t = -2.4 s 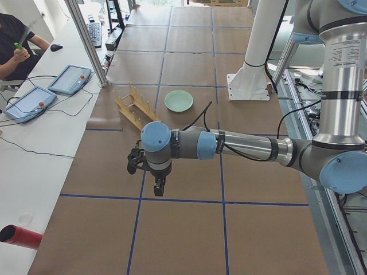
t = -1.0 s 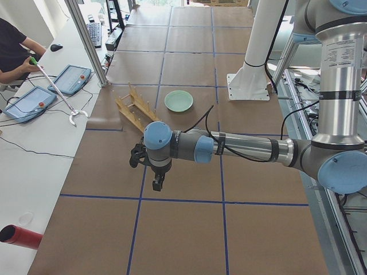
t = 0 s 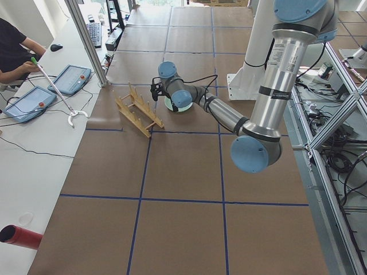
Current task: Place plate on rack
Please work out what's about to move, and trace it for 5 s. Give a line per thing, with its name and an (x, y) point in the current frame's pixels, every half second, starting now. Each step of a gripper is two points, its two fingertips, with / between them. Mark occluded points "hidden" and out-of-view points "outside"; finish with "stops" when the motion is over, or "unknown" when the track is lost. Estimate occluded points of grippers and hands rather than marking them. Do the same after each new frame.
light green plate: (178, 101) (178, 101) (178, 101) (179, 101) (180, 101) (181, 100) (178, 95) (166, 76) (151, 69) (136, 68) (120, 67)
robot's left gripper: (175, 112)/(173, 98) (179, 92)/(176, 82) (178, 93)/(176, 86) (178, 95)/(176, 89) (179, 97)/(178, 92) (180, 95)/(179, 94) (178, 87)/(177, 87) (164, 64)/(163, 64) (144, 48)/(144, 47) (130, 46)/(130, 46) (119, 51)/(119, 51)

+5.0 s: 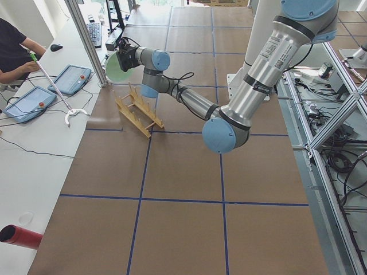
light green plate: (119, 66) (119, 71) (120, 76) (120, 81) (122, 85) (123, 87) stops
robot's left gripper: (118, 52)/(118, 51) (115, 60)/(114, 59) (116, 64)/(116, 63) (119, 67)/(118, 66) (121, 71)/(120, 71) (121, 75)/(121, 74) (121, 77)/(121, 76) (122, 77)/(122, 77) (124, 81)/(122, 73) (127, 97)/(126, 81) (133, 137)/(137, 122)

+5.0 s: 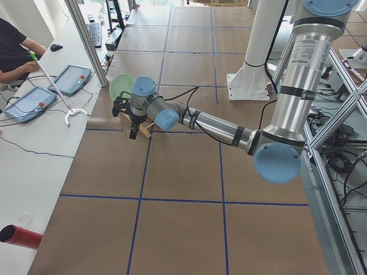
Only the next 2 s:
robot's left gripper: (133, 139)/(137, 124) (141, 181)/(150, 164) (166, 198)/(171, 178) (173, 201)/(177, 181) (171, 199)/(175, 179)

